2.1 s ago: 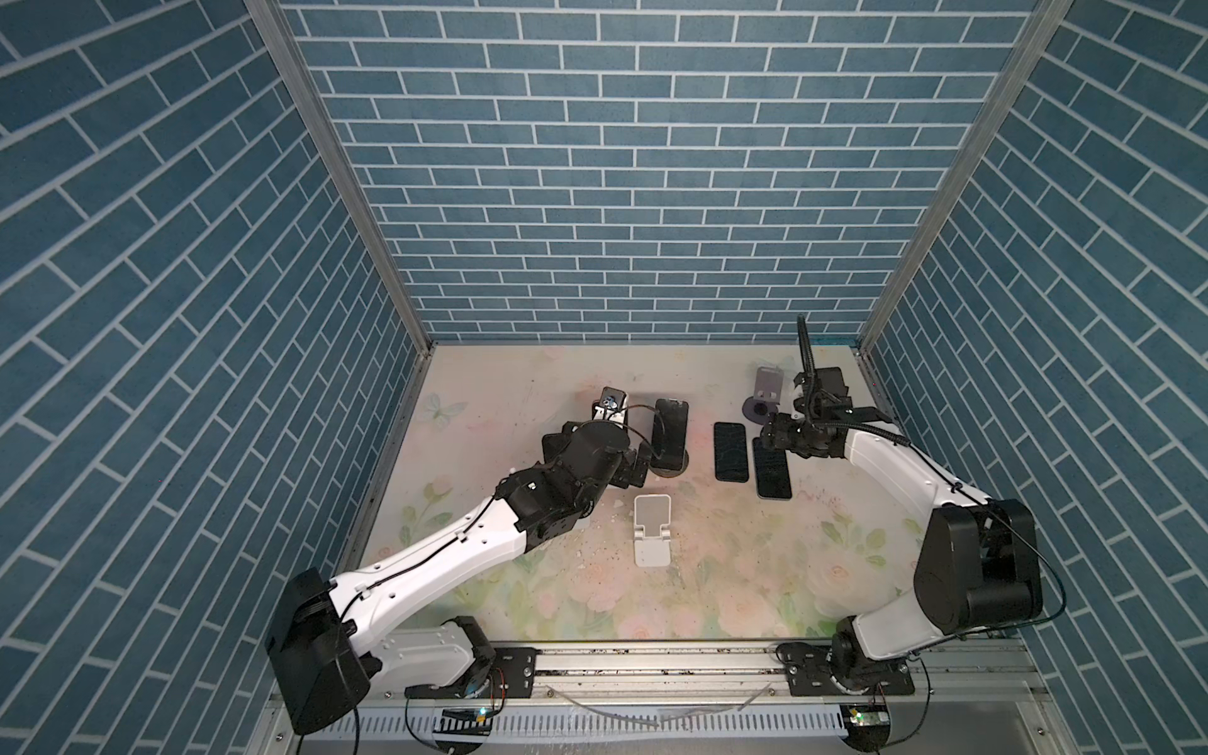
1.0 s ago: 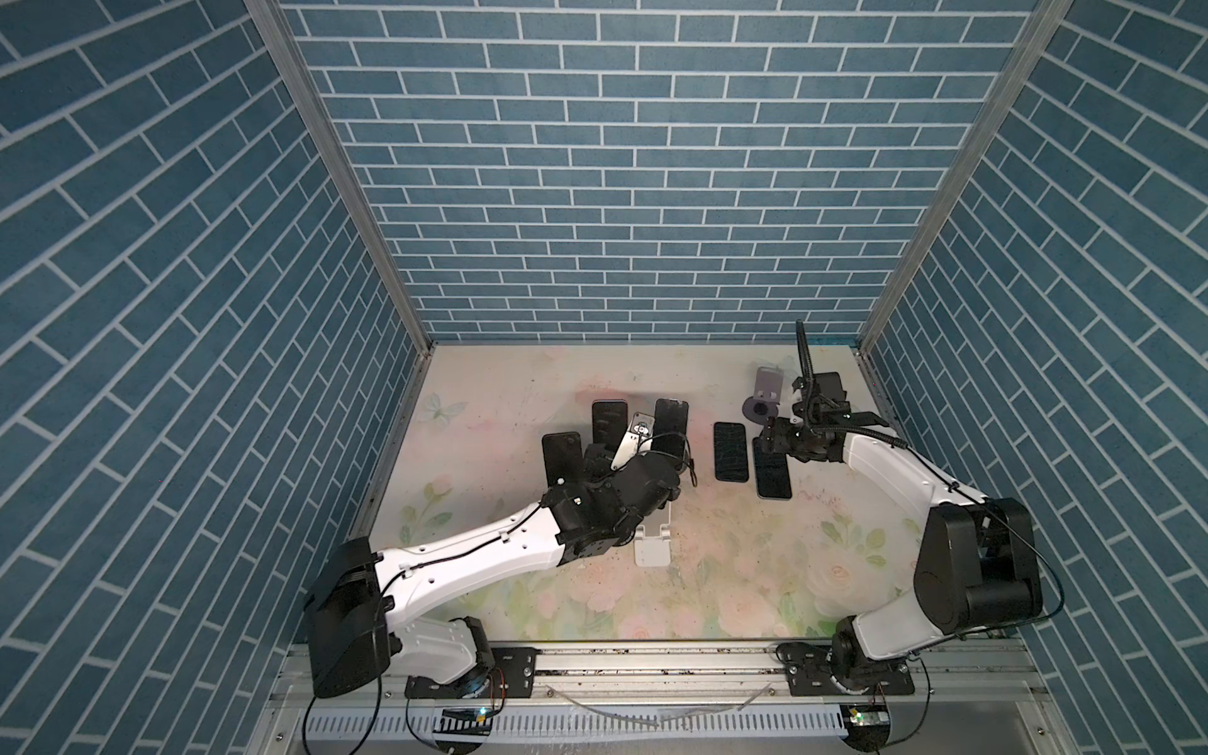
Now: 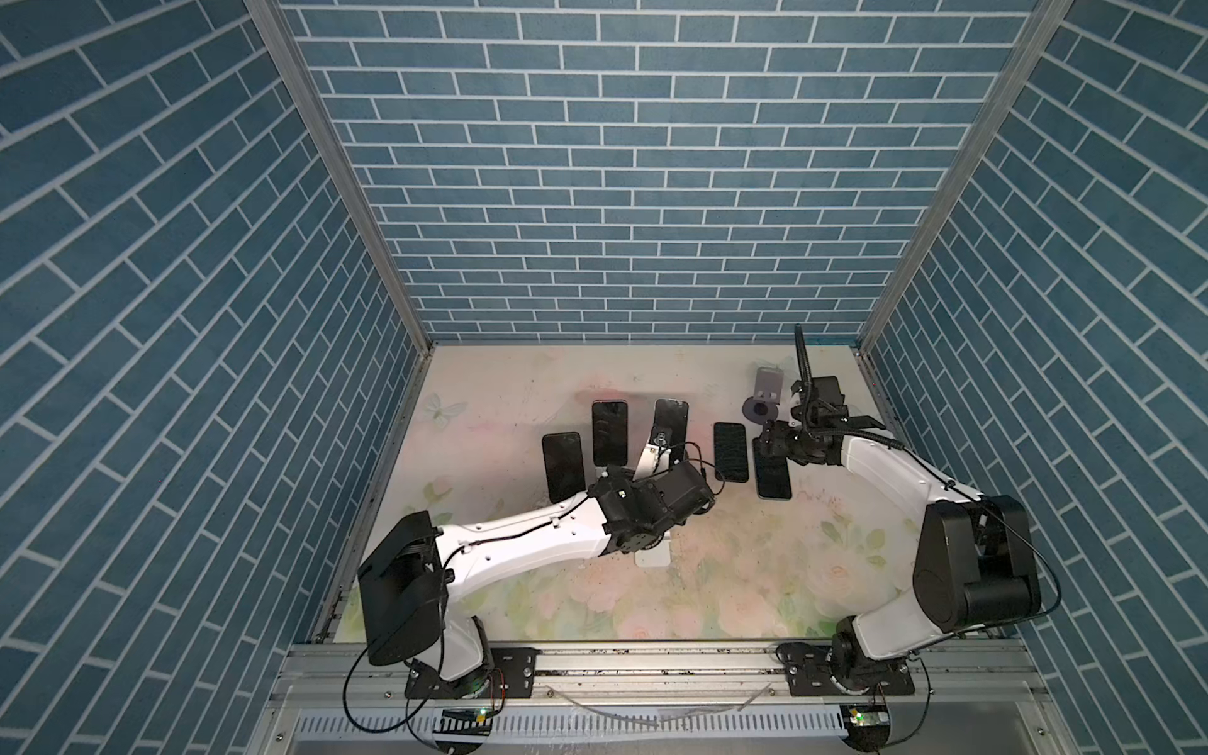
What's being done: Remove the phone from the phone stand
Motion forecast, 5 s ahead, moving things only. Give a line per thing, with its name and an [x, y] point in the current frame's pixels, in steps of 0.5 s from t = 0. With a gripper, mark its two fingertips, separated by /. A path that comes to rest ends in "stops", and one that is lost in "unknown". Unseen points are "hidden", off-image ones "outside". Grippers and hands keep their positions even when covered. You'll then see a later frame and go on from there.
white folding phone stand: [653, 530] [653, 530] [653, 530] [652, 530] [651, 530] hidden hidden hidden hidden hidden [508, 442]
robot's left gripper: [623, 474]/[674, 487] [631, 489]/[681, 501] [636, 500]/[681, 509] [637, 504]/[672, 509] [638, 503]/[672, 508] [629, 500]/[665, 505] [581, 514]/[619, 513] [537, 512]/[577, 507] [488, 489]/[528, 477] [484, 451]/[521, 442] [484, 430]/[516, 419]
robot's right gripper: [760, 441]/[793, 447] [757, 445]/[790, 451] [755, 446]/[788, 452] [754, 446]/[787, 452] [755, 444]/[788, 450] [753, 444]/[784, 450] [751, 441]/[782, 448] [745, 442]/[776, 449] [739, 436]/[770, 442] [734, 422]/[766, 427] [720, 415]/[753, 417]

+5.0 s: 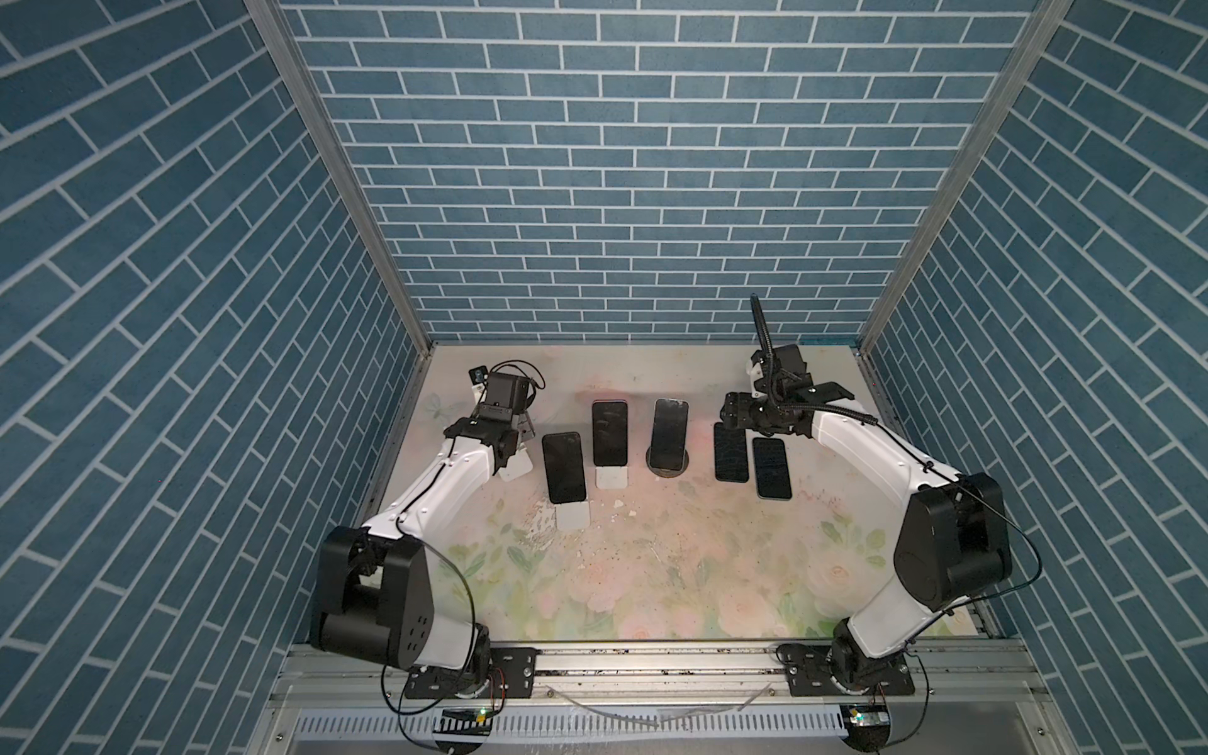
robot's left gripper: [484, 430]/[516, 419] [489, 429]/[517, 417] [484, 434]/[524, 416] [475, 421]/[518, 400] [476, 417]/[522, 396] [509, 432]/[553, 416] [522, 418]/[564, 407] [524, 421]/[566, 411] stops
robot's right gripper: [720, 415]/[753, 417] [711, 415]/[745, 416] [705, 407]/[739, 408] [704, 409]/[739, 411] [693, 411]/[727, 412] [671, 399]/[707, 400] [660, 417]/[695, 416] [651, 416]/[696, 415] [648, 422]/[692, 423] [645, 422]/[687, 424] [651, 429]/[685, 431]

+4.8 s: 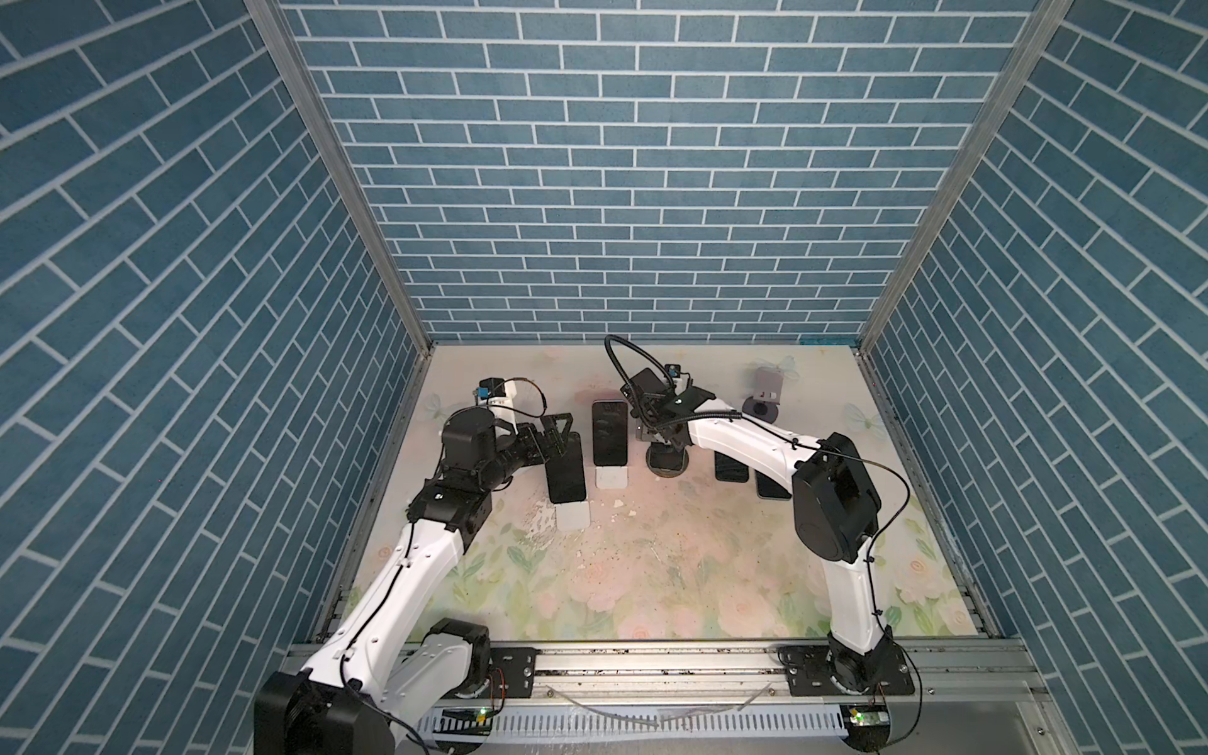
black smartphone: [668, 434] [668, 434] [666, 434] [670, 430] [692, 424] [709, 451] [724, 486] [735, 518] [732, 535] stops
robot's left gripper: [532, 425]/[571, 418] [533, 425]/[572, 418] [532, 425]/[571, 417] [528, 428]/[568, 420] [524, 431]/[565, 423] [540, 425]/[584, 422] [565, 409]/[611, 411] [583, 403]/[630, 408] stops
robot's right gripper: [649, 424]/[686, 426] [651, 429]/[683, 431] [649, 430]/[681, 430] [652, 422]/[685, 421] [672, 413]/[706, 415] [700, 426]/[734, 429] [710, 470]/[744, 471] [713, 514]/[748, 516] [711, 528]/[745, 531] stops

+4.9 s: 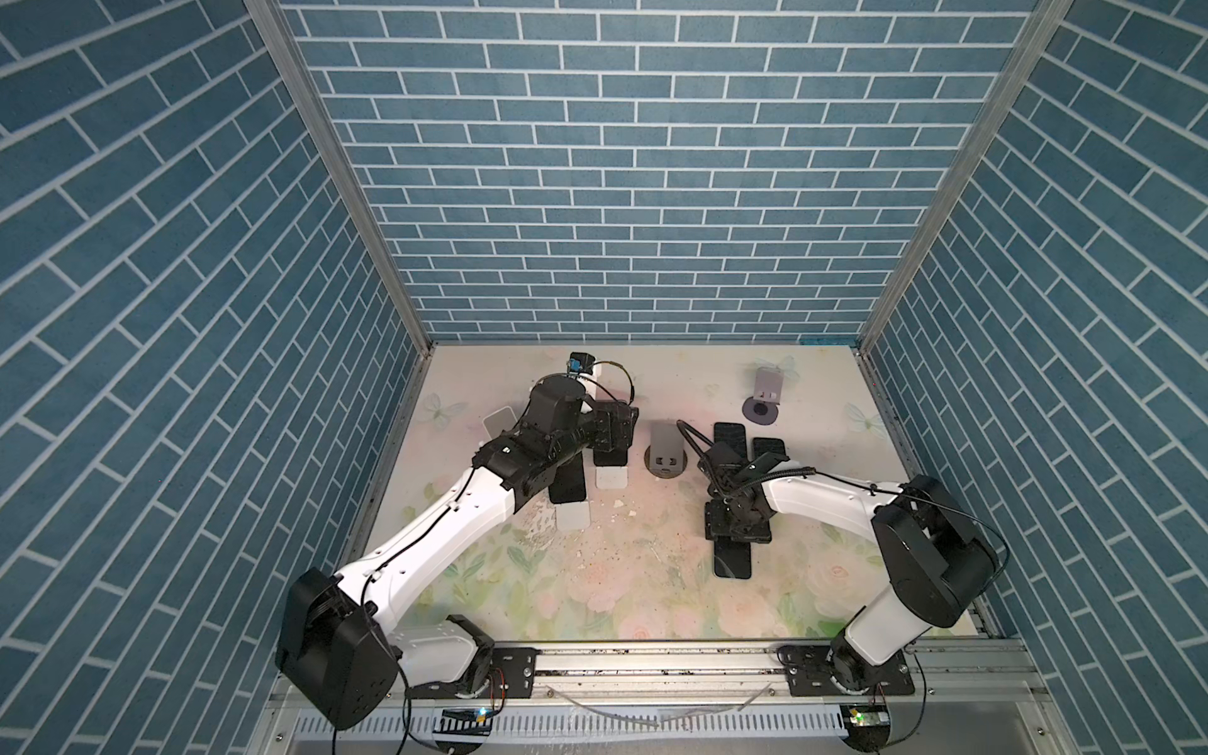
robot's left gripper: [591, 406]/[638, 412] [587, 407]/[634, 414] [584, 407]/[631, 415] [580, 411]/[628, 419] [577, 414]/[625, 422] [576, 416]/[623, 424] [575, 417]/[623, 424] [562, 416]/[611, 422] [548, 410]/[600, 413] [537, 413]/[591, 416] [529, 440]/[583, 442]
robot's right gripper: [711, 537]/[745, 539] [708, 535]/[742, 536] [708, 536]/[743, 536] [708, 537]/[743, 537] [709, 540]/[744, 539] [706, 539]/[746, 539] [704, 539]/[750, 538] [697, 497]/[744, 493] [713, 456]/[760, 455] [713, 436]/[759, 436] [709, 430]/[754, 429]

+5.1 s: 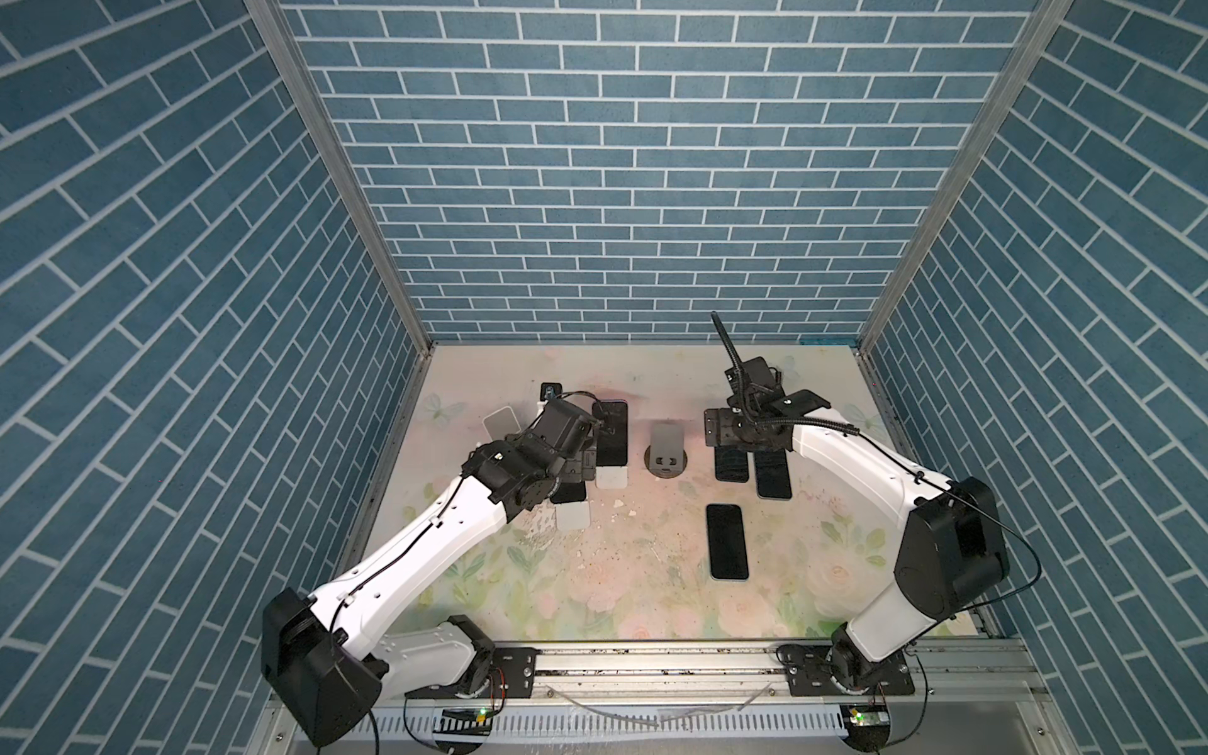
black smartphone: [564, 468] [564, 468] [564, 468] [564, 468] [564, 468] [564, 467] [564, 464] [564, 461] [581, 469] [610, 483] [637, 498]
robot's left gripper: [530, 447]/[584, 449] [534, 464]/[587, 466] [541, 462]/[591, 464] [544, 452]/[593, 452] [544, 455]/[590, 453] [547, 456]/[583, 452] [546, 455]/[582, 452] [543, 448]/[581, 445] [561, 451]/[600, 450] [596, 461]/[635, 463] [625, 482]/[662, 484]

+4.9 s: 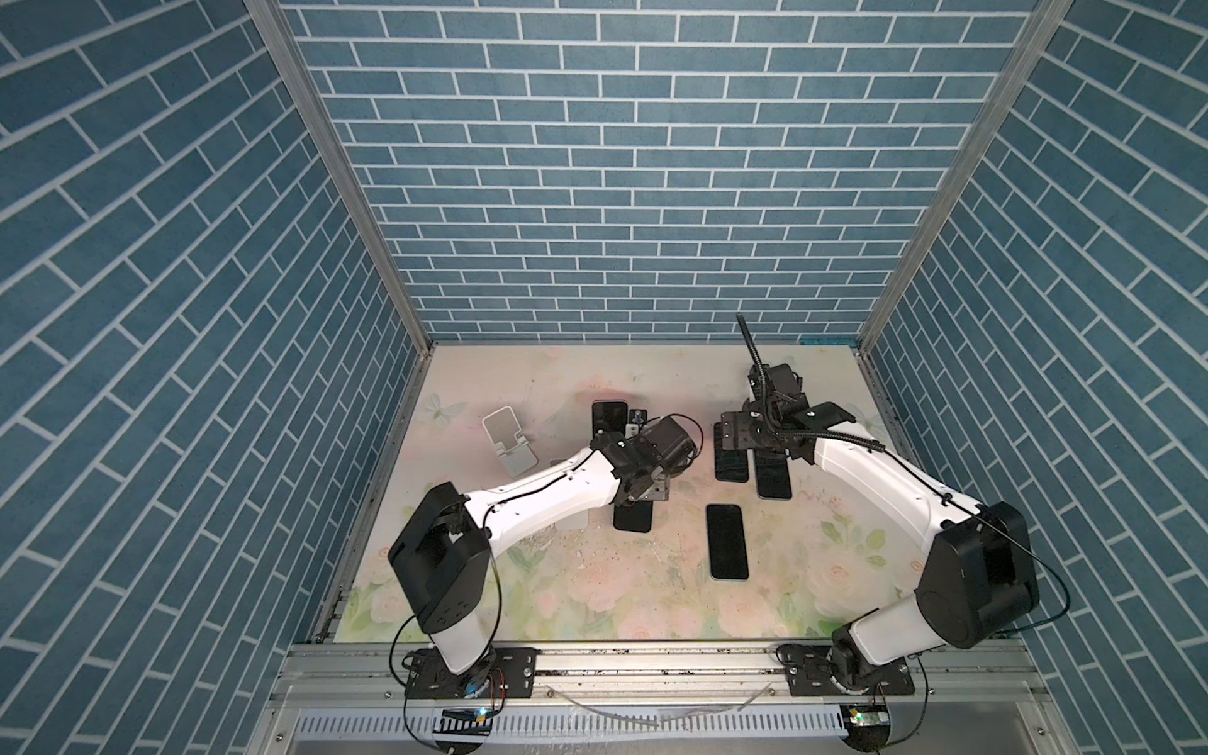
black smartphone: [634, 495] [650, 513] [666, 531] [672, 540] stops
robot's left gripper: [618, 478]/[655, 480] [637, 501]/[673, 502] [651, 514]/[687, 515] [656, 526]/[691, 527] [655, 531]/[691, 531] [655, 530]/[692, 530] [654, 530]/[693, 529] [653, 517]/[697, 519] [625, 497]/[674, 504] [584, 472]/[636, 475] [545, 466]/[595, 458]

